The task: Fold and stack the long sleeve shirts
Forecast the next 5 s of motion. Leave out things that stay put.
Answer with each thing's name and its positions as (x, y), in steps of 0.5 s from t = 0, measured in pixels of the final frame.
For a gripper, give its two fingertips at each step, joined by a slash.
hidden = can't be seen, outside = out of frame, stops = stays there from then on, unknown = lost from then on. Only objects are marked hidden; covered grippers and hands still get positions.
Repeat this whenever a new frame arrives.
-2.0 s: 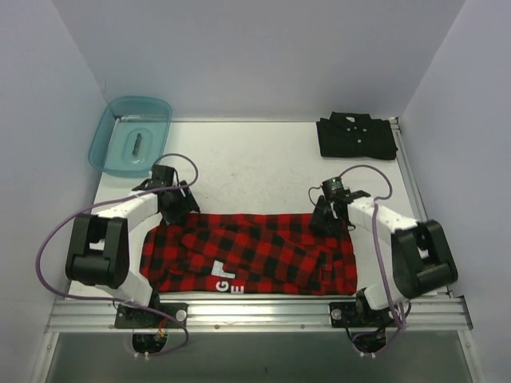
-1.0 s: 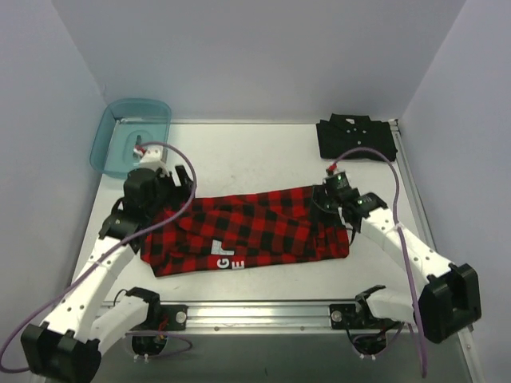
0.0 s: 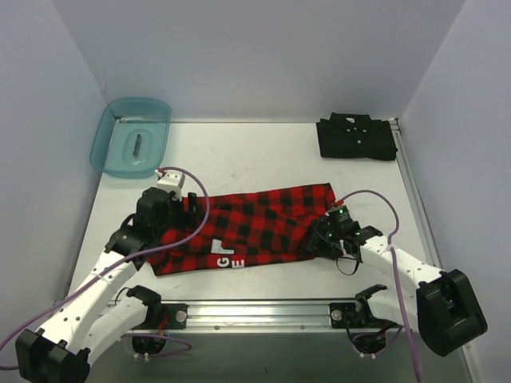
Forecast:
robot's right gripper: (304, 248)/(314, 252) (314, 245)/(329, 252) (329, 250)/(341, 258) (312, 239)/(324, 245) (301, 238)/(314, 243) (303, 239)/(307, 240) (302, 240)/(308, 242) (301, 241)/(302, 242) (302, 220)/(304, 221) (305, 249)/(306, 249) (288, 278)/(290, 278)

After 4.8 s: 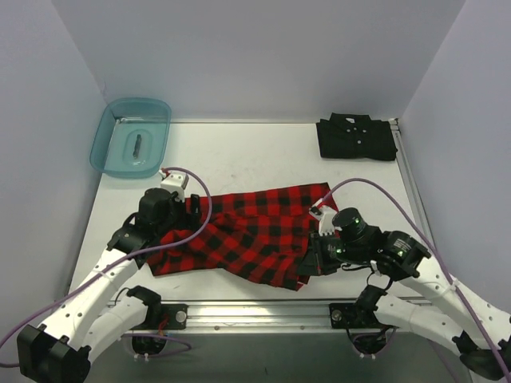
robot's left gripper: (177, 208)/(201, 213) (175, 209)/(199, 212) (163, 210)/(188, 210) (160, 211)/(185, 210) (163, 211)/(187, 211) (168, 213)/(192, 214) (170, 214)/(193, 215) (192, 223)/(209, 218) (182, 236)/(194, 225) (181, 233)/(195, 221) (190, 214)/(203, 207)
robot's right gripper: (295, 271)/(297, 271) (253, 284)/(256, 283) (229, 301)/(231, 300) (229, 277)/(231, 276) (269, 193)/(271, 194) (305, 195)/(306, 197) (311, 191)/(322, 202) (286, 199)/(297, 205) (296, 204)/(306, 210) (295, 200)/(307, 203) (301, 249)/(314, 251)

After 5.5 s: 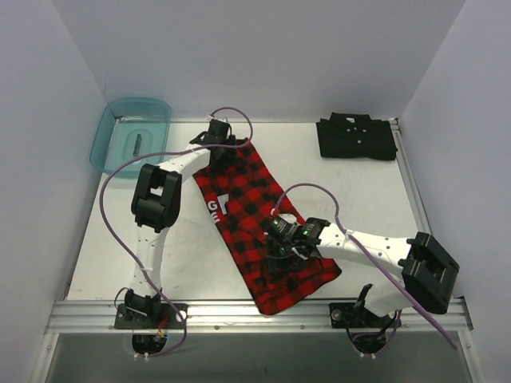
red and black plaid shirt: (261, 227) (261, 227) (258, 224) (252, 215) (249, 211) (249, 211) (249, 210) (249, 208) (248, 207) (246, 191) (247, 181)
robot's left gripper: (219, 165)/(234, 163) (215, 163)/(236, 159) (218, 199)/(232, 196) (220, 167)/(237, 166) (205, 174)/(229, 169) (199, 271)/(219, 264) (218, 278)/(236, 272) (223, 281)/(223, 281) (222, 276)/(222, 276) (212, 217)/(212, 217) (217, 189)/(217, 189)
robot's right gripper: (271, 272)/(286, 271) (291, 237)/(302, 237) (299, 262)/(306, 261) (262, 269)/(270, 268) (286, 235)/(308, 239) (293, 265)/(313, 273) (282, 264)/(296, 272) (289, 271)/(292, 272) (292, 266)/(295, 267) (280, 210)/(283, 211) (278, 187)/(280, 189)

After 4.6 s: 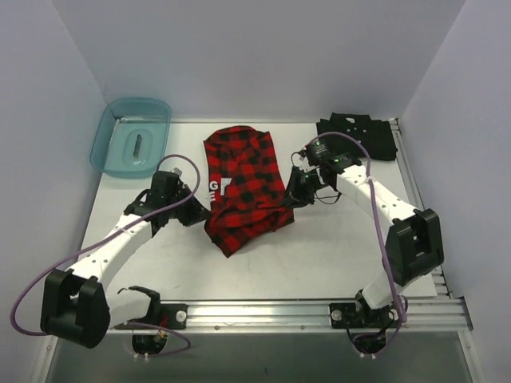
red and black plaid shirt: (245, 188) (247, 180) stops
robot's left gripper: (212, 214)/(212, 214) (217, 190)/(217, 190) (214, 199)/(214, 199) (208, 192)/(213, 188) (193, 162)/(212, 151) (189, 216)/(210, 208) (189, 222)/(210, 216) (181, 225)/(203, 216) (154, 218)/(175, 205) (153, 225)/(175, 212) (156, 223)/(178, 211)
robot's right gripper: (279, 206)/(282, 207) (278, 188)/(280, 189) (275, 185)/(277, 186) (271, 180)/(278, 184) (279, 156)/(296, 161) (263, 199)/(271, 200) (261, 165)/(270, 168) (236, 205)/(248, 193) (225, 230)/(230, 216) (226, 207)/(227, 204) (240, 175)/(241, 172)

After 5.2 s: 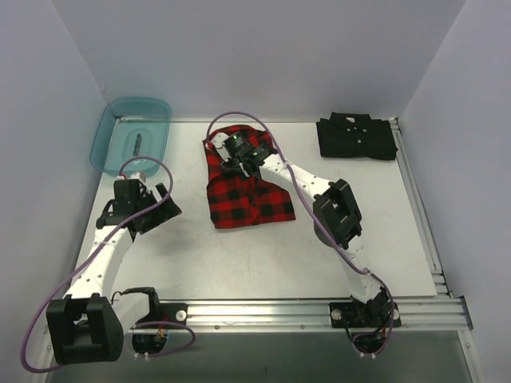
robot's left gripper: (159, 223)/(180, 211) (175, 219)/(195, 209) (221, 202)/(231, 198) (235, 209)/(236, 209) (230, 217)/(235, 215) (228, 220)/(232, 219) (229, 227)/(230, 226) (228, 226)/(229, 226) (215, 190)/(222, 186) (221, 189)/(226, 186) (221, 185)/(227, 181)
robot's right gripper: (243, 174)/(245, 172) (248, 171)/(256, 165) (267, 166)/(280, 166) (256, 199)/(262, 203) (266, 201)/(271, 205) (242, 211)/(247, 214) (254, 215)/(258, 219) (281, 212)/(284, 216) (283, 171)/(286, 176) (257, 170)/(261, 175) (281, 169)/(285, 174)

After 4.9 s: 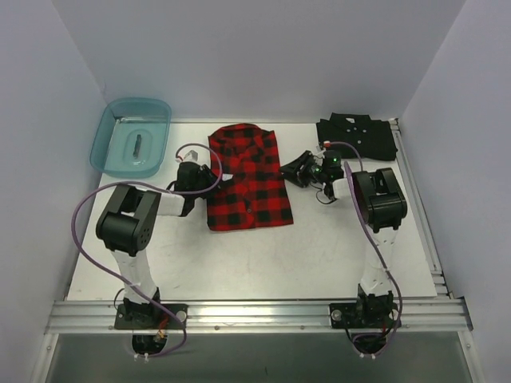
red and black plaid shirt: (248, 178) (248, 178) (248, 178) (248, 178) (248, 181) (250, 195) (251, 200) (250, 202) (243, 209) (230, 218) (224, 223)
robot's left gripper: (222, 186)/(226, 183) (220, 183)/(228, 180) (222, 231)/(227, 228) (207, 205)/(222, 201) (213, 227)/(216, 226) (254, 263)/(267, 264) (222, 196)/(240, 194) (215, 189)/(223, 188) (200, 224)/(206, 221) (194, 238)/(217, 231) (224, 247)/(243, 248)
robot's right gripper: (279, 170)/(282, 176) (266, 180)/(270, 185) (272, 210)/(276, 215) (273, 207)/(281, 210) (278, 222)/(288, 223) (298, 222)/(308, 223) (304, 227)/(315, 230) (286, 237)/(296, 240) (295, 227)/(304, 229) (302, 218)/(318, 222) (297, 231)/(313, 237)

